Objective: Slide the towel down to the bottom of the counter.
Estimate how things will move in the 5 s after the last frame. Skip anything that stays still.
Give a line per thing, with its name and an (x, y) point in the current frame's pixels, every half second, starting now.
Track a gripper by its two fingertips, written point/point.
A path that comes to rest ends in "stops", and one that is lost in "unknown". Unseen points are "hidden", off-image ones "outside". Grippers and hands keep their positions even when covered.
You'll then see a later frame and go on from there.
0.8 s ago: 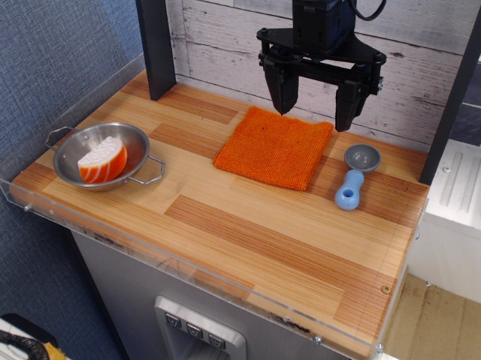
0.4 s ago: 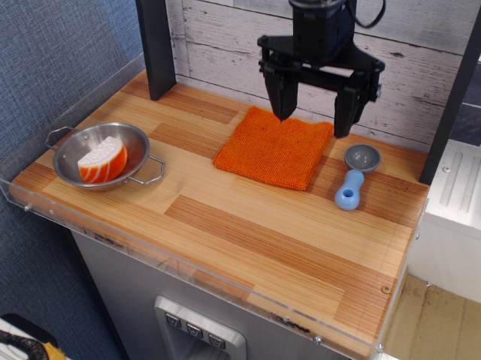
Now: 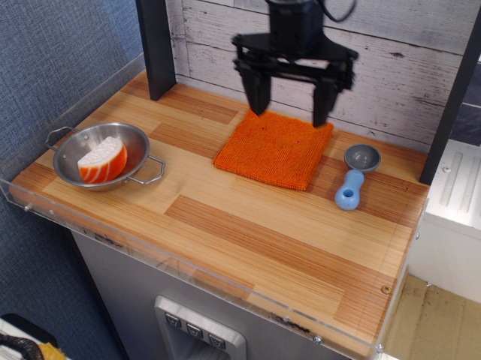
orange towel: (274, 148) (274, 148) (274, 148) (274, 148) (274, 148) (271, 160) (269, 172) (267, 181) (267, 181) (268, 180) (265, 191)
black robot gripper: (258, 115)/(318, 128) (223, 102)/(278, 108) (237, 120)/(289, 128) (252, 137)/(299, 149) (251, 155)/(297, 167) (239, 163)/(287, 174) (227, 171)/(278, 181) (222, 176)/(273, 186) (241, 171)/(291, 183) (256, 176)/(304, 191) (255, 187)/(302, 202)

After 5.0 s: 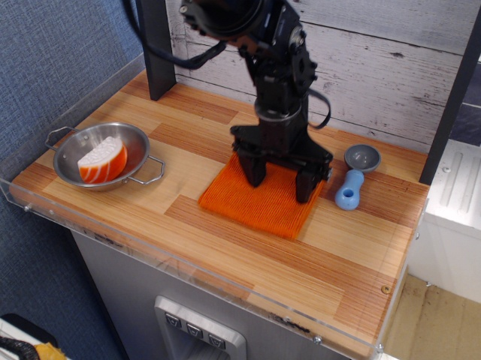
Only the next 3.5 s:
orange towel: (265, 191) (246, 232) (242, 238) (239, 244) (237, 248) stops
black robot gripper: (255, 187)/(302, 202) (235, 223)/(286, 241) (228, 233)/(279, 252) (221, 242)/(273, 263) (217, 248)/(269, 269) (216, 246)/(269, 267) (211, 232)/(266, 249) (208, 226)/(265, 243)

